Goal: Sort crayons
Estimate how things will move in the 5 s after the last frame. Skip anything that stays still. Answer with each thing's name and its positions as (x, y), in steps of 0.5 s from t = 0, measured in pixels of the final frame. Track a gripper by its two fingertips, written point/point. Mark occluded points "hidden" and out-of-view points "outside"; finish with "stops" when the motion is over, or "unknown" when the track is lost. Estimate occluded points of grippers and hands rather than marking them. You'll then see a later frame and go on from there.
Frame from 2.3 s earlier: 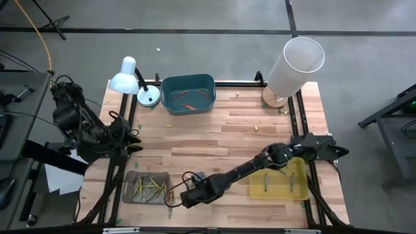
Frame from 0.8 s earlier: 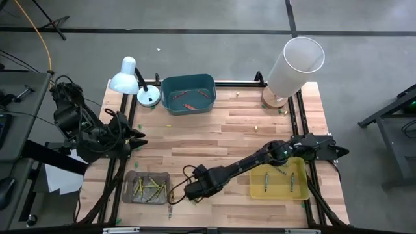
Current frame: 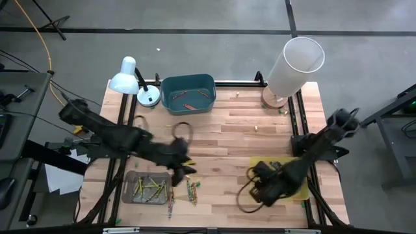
blue crayon: (192, 192) hidden hidden (189, 193) (182, 189) (187, 174) (202, 135) (237, 152) (242, 145) (244, 141) (241, 128)
robot's left gripper: (195, 164)/(196, 170) (198, 186)/(204, 189) (185, 184)/(192, 186) (186, 184)/(189, 185) (187, 177)/(187, 177) (192, 163)/(192, 163) (204, 128)/(204, 128) (241, 144)/(241, 144) (244, 136)/(244, 136) (244, 135)/(244, 135) (236, 130)/(236, 130)
robot's right gripper: (255, 183)/(259, 179) (254, 182)/(256, 178) (251, 178)/(253, 174) (250, 176)/(252, 172) (249, 176)/(252, 172) (249, 177)/(252, 173) (241, 172)/(243, 168) (255, 145)/(256, 142) (240, 149)/(241, 145) (241, 143)/(242, 139) (243, 140)/(244, 137)

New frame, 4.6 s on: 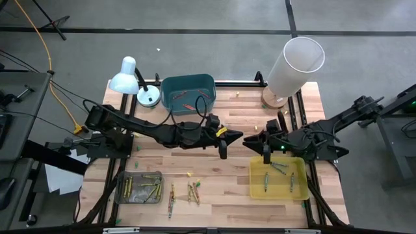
blue crayon: (244, 140) (238, 121) (226, 90) hidden hidden hidden hidden (225, 122) hidden hidden hidden
robot's left gripper: (243, 134)/(243, 134) (229, 128)/(229, 128) (175, 93)/(175, 93) (165, 87)/(165, 87) (166, 85)/(166, 85) (164, 80)/(164, 80) (154, 71)/(154, 71) (160, 81)/(160, 81) (186, 99)/(186, 99) (198, 133)/(198, 133) (181, 155)/(181, 155)
robot's right gripper: (243, 143)/(244, 139) (240, 139)/(241, 136) (226, 107)/(228, 105) (226, 95)/(230, 93) (229, 98)/(234, 93) (234, 97)/(236, 95) (224, 84)/(224, 84) (221, 115)/(221, 115) (256, 172)/(256, 172) (278, 183)/(279, 183) (273, 186)/(280, 182)

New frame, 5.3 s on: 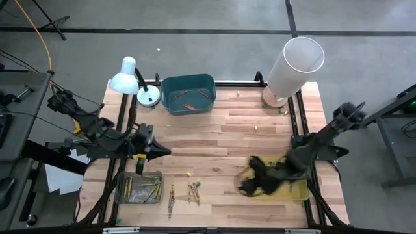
red crayon: (196, 192) (196, 192) hidden hidden hidden hidden hidden (231, 165) (218, 150) (207, 138) (207, 137)
small green cap: (198, 184) hidden hidden hidden hidden hidden (218, 165) stops
robot's left gripper: (172, 153)/(172, 153) (166, 137)/(166, 137) (165, 136)/(165, 136) (165, 136)/(165, 136) (165, 136)/(165, 136) (164, 129)/(164, 129) (161, 120)/(161, 120) (167, 121)/(167, 121) (202, 137)/(202, 138) (201, 130)/(202, 138) (207, 125)/(208, 136)
robot's right gripper: (241, 188)/(247, 185) (197, 183)/(205, 178) (197, 193)/(206, 190) (198, 192)/(207, 190) (207, 187)/(215, 184) (214, 183)/(215, 183) (232, 176)/(232, 176) (230, 165)/(230, 165) (211, 145)/(211, 145) (207, 140)/(207, 140) (207, 140)/(207, 140)

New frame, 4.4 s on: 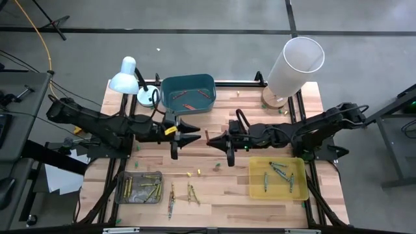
red crayon: (207, 138) (207, 137) (207, 137) (186, 110) hidden hidden hidden (188, 103) stops
robot's left gripper: (201, 130)/(201, 136) (206, 126)/(207, 137) (209, 128)/(209, 133) (194, 113)/(194, 114) (184, 89)/(184, 89) (190, 95)/(190, 95) (190, 91)/(195, 93) (179, 128)/(182, 133) (186, 165)/(190, 170) (184, 190)/(190, 193) (187, 191)/(192, 194)
robot's right gripper: (208, 142)/(208, 142) (207, 139)/(207, 139) (207, 140)/(207, 140) (216, 135)/(218, 129) (226, 133)/(231, 127) (224, 134)/(229, 129) (223, 137)/(228, 131) (222, 149)/(226, 143) (222, 151)/(225, 145) (225, 151)/(229, 145) (226, 151)/(230, 145)

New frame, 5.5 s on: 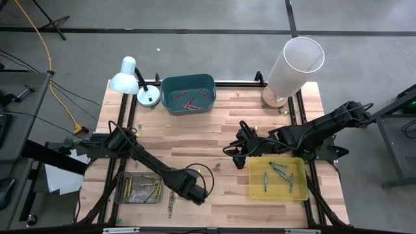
yellow crayon: hidden hidden (185, 148) (184, 156) hidden (140, 192) stops
yellow crayon: hidden hidden (202, 194) (205, 193) (208, 192) (210, 191) (211, 191) (211, 191) (211, 191) hidden hidden
robot's left gripper: (186, 192)/(189, 193) (185, 163)/(185, 163) (195, 156)/(195, 156) (167, 178)/(167, 178) (127, 195)/(127, 195) (133, 189)/(134, 194) (153, 171)/(156, 178) (157, 144)/(160, 150) (157, 142)/(159, 149) stops
robot's right gripper: (226, 152)/(230, 145) (224, 155)/(227, 148) (208, 153)/(209, 146) (205, 156)/(206, 148) (205, 152)/(207, 145) (205, 151)/(207, 144) (212, 170)/(214, 165) (214, 186)/(221, 180) (208, 192)/(215, 187) (220, 190)/(220, 189) (231, 186)/(231, 186)

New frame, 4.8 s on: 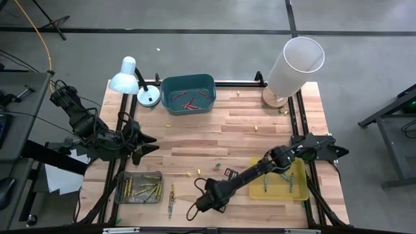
yellow crayon: hidden hidden hidden hidden (191, 150) (182, 144) hidden hidden (141, 190) stops
robot's left gripper: (157, 141)/(159, 147) (158, 133)/(161, 139) (175, 144)/(178, 151) (188, 144)/(188, 153) (193, 141)/(193, 151) (194, 142)/(194, 142) (161, 157)/(161, 157) (139, 185)/(140, 186) (138, 183)/(141, 190) (154, 156)/(156, 161) (151, 149)/(151, 156)
robot's right gripper: (228, 188)/(228, 188) (229, 182)/(229, 182) (199, 157)/(199, 157) (192, 154)/(192, 154) (191, 151)/(191, 151) (191, 149)/(192, 147) (215, 143)/(219, 134) (217, 145)/(222, 136) (219, 157)/(222, 147) (231, 190)/(235, 181) (191, 199)/(198, 194)

